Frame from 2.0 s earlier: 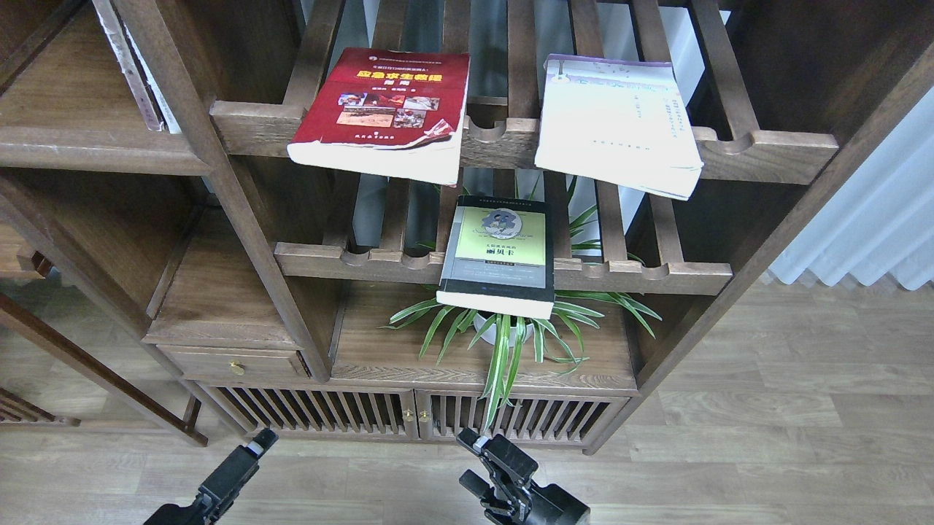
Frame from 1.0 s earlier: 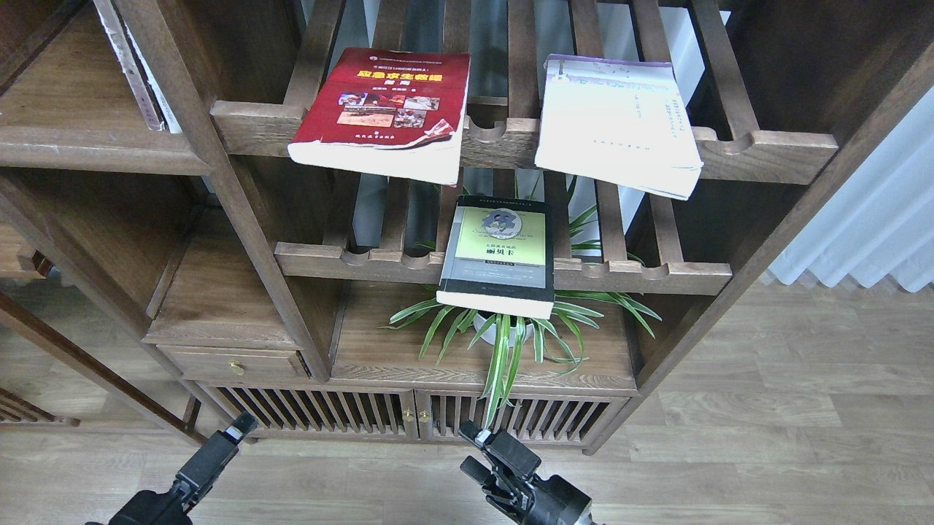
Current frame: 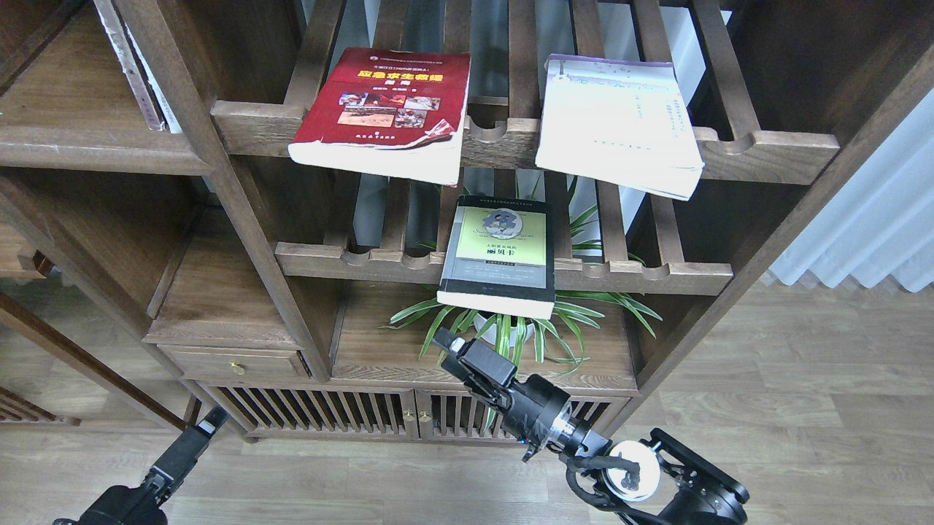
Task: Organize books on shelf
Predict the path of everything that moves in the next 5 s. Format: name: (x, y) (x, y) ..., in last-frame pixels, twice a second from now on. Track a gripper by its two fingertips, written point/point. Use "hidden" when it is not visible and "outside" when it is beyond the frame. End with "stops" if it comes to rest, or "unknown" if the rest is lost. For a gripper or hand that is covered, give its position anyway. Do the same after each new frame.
green and black book: (498, 255) (498, 255) (497, 255) (485, 269) (473, 283) (446, 332) (418, 375) (399, 404) (395, 416) (392, 422) (390, 427)
robot's left gripper: (199, 403)/(251, 445) (193, 403)/(245, 445) (183, 403)/(235, 445) (179, 398)/(232, 439) (158, 386)/(215, 424) (152, 356)/(212, 389) (187, 363)/(249, 390) (260, 371)/(318, 400) (307, 374)/(361, 406) (328, 382)/(380, 415) (345, 383)/(383, 407)
robot's right gripper: (472, 309)/(430, 357) (512, 272)/(461, 308) (528, 258)/(492, 277) (523, 263)/(520, 265) (496, 320)/(493, 322) (462, 379)/(459, 382) (437, 406)/(433, 410) (425, 426)/(421, 431) (421, 434)/(416, 439) (420, 441)/(415, 447) (420, 442)/(415, 448)

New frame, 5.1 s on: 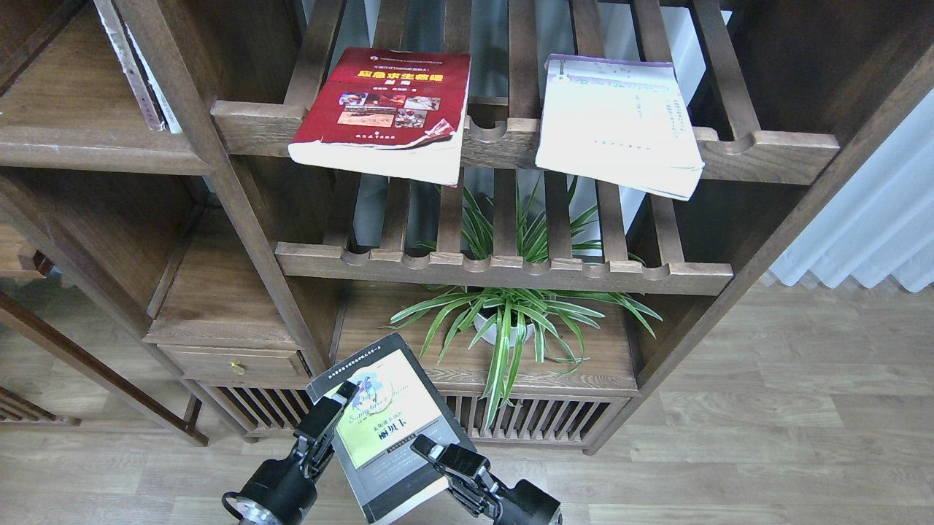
green and black book: (390, 427) (390, 427) (386, 429) (368, 432) (248, 386) (109, 307) (14, 164) (9, 24) (30, 9) (88, 12) (105, 46)
robot's left gripper: (346, 384)/(382, 406) (369, 395)/(384, 405) (363, 396)/(367, 398) (340, 405)/(343, 407) (264, 399)/(267, 401) (95, 287)/(99, 290) outside outside outside outside outside
robot's right gripper: (420, 442)/(415, 449) (420, 443)/(415, 449) (421, 443)/(416, 449) (444, 426)/(410, 471) (446, 425)/(408, 482) (449, 429)/(411, 486) stops

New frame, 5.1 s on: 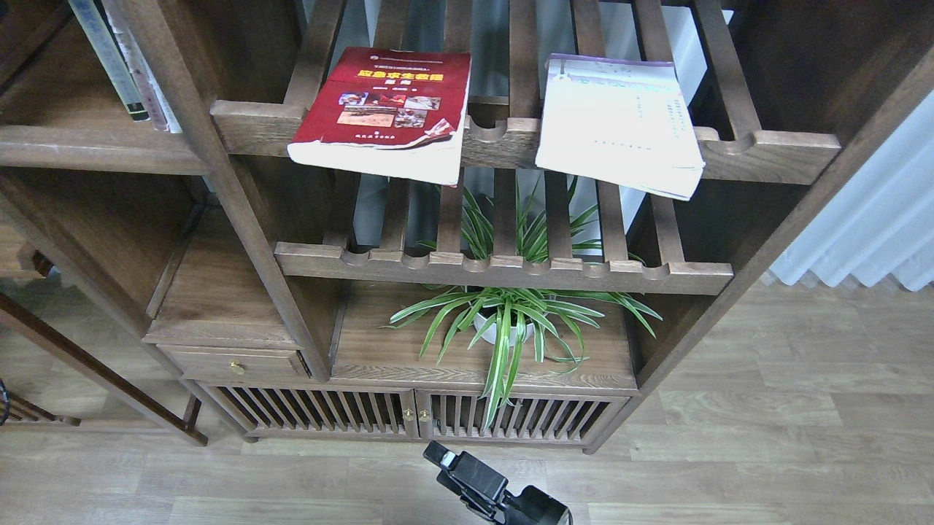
white book: (617, 124) (617, 124) (617, 124) (617, 124) (617, 124) (617, 124) (617, 124) (619, 122) (615, 123) (594, 153) (544, 248)
robot's left gripper: outside outside outside/(11, 130) outside/(45, 229) outside/(46, 237) outside/(42, 235) outside/(39, 232) outside/(33, 232) outside/(23, 232) outside/(55, 267) (115, 306)/(182, 342)
robot's right gripper: (458, 429)/(419, 484) (471, 404)/(428, 453) (480, 345)/(430, 388) (526, 250)/(462, 289) (627, 154)/(551, 183) (656, 132)/(577, 160) (658, 125)/(577, 155) (646, 121)/(577, 145) (638, 130)/(634, 131) (589, 219)/(586, 220) (543, 308)/(540, 309)

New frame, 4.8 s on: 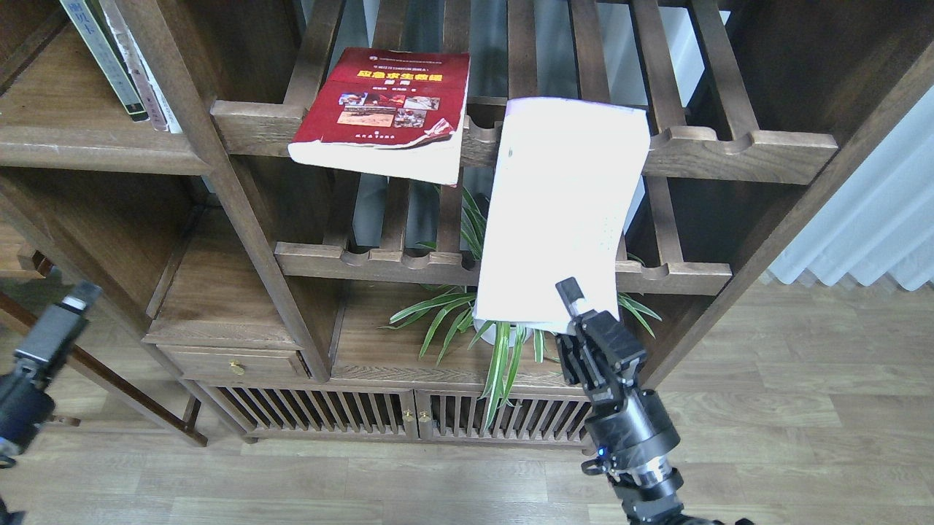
white book: (560, 214) (520, 298) (439, 384) (416, 401) (411, 401) (360, 383) (221, 337) hidden hidden (17, 4) hidden
robot's left gripper: (56, 275)/(132, 312) (167, 335)/(227, 372) (269, 358)/(322, 396) (349, 367)/(395, 403) (403, 361)/(407, 364) (370, 363)/(372, 366) (239, 316)/(242, 319) outside outside outside outside
robot's right gripper: (557, 281)/(554, 282) (532, 341)/(529, 343) (465, 408)/(461, 410) (432, 431)/(429, 434) (431, 437)/(428, 440) (461, 418)/(412, 474) (455, 421)/(408, 481) (454, 424)/(408, 485) (454, 424)/(408, 484) (458, 420)/(412, 480) (460, 419)/(414, 478)

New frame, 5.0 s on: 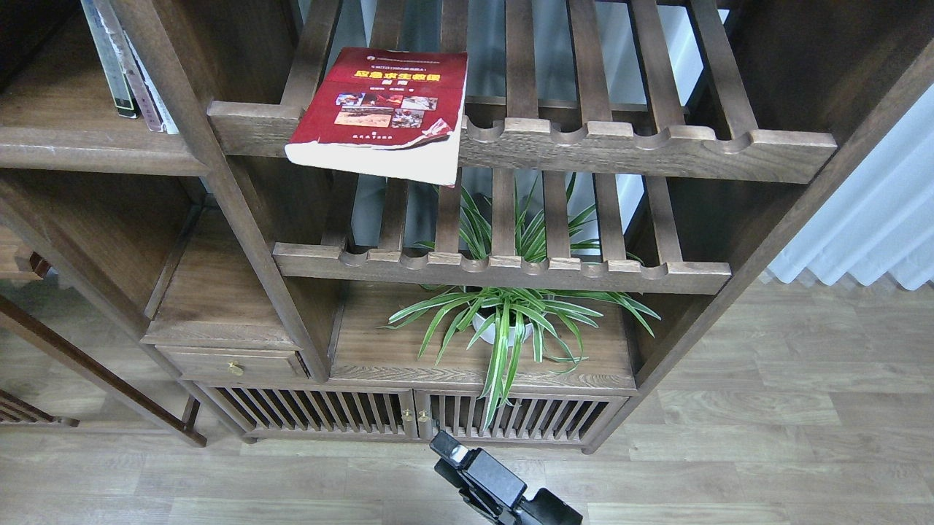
white book: hidden (89, 44) (69, 55) stops
red book: (385, 114) (385, 114) (385, 114) (385, 114) (385, 114) (385, 114) (385, 114) (387, 111) (388, 108) (392, 102) (381, 91)
robot's left gripper: outside outside outside outside/(13, 65) (33, 188)/(99, 252) (28, 235)/(90, 294) (25, 236)/(88, 295) (21, 234)/(84, 292) (19, 234)/(83, 292) (6, 234)/(72, 292) outside/(60, 299)
robot's right gripper: (460, 419)/(414, 478) (461, 419)/(415, 477) (494, 391)/(442, 437) (491, 357)/(437, 403) (471, 289)/(415, 342) (430, 179)/(371, 251) (419, 146)/(365, 214) (403, 112)/(348, 185) (411, 93)/(356, 163) (408, 94)/(370, 140) (391, 113)/(388, 116)

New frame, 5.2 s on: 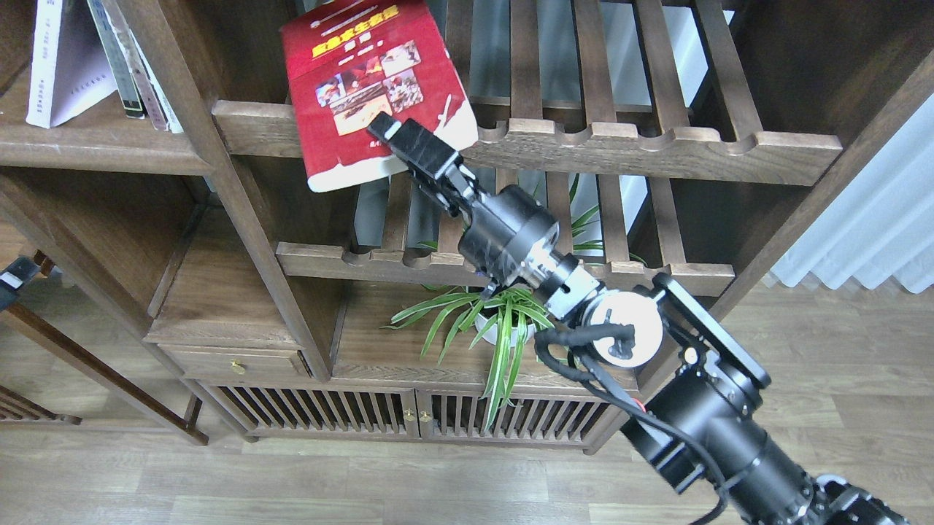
red book: (375, 86) (357, 170) (380, 266) (428, 321) (406, 349) (396, 364) (375, 361) (321, 340) (230, 297) (36, 105) (4, 66)
robot's left gripper: outside/(57, 298) (90, 289)/(156, 332) (216, 309)/(275, 351) (241, 292)/(304, 332) (329, 318)/(384, 357) (386, 329)/(399, 338) (344, 337)/(349, 341) (323, 336)/(328, 340) (183, 253)/(189, 258) outside outside
robot's right gripper: (385, 118)/(381, 122) (360, 212)/(356, 216) (393, 311)/(390, 315) (440, 351)/(437, 355) (395, 385)/(392, 389) (382, 400)/(378, 405) (387, 395)/(382, 402) (422, 363)/(371, 431) (436, 371)/(388, 436) (437, 379)/(390, 443) (436, 384)/(390, 448)

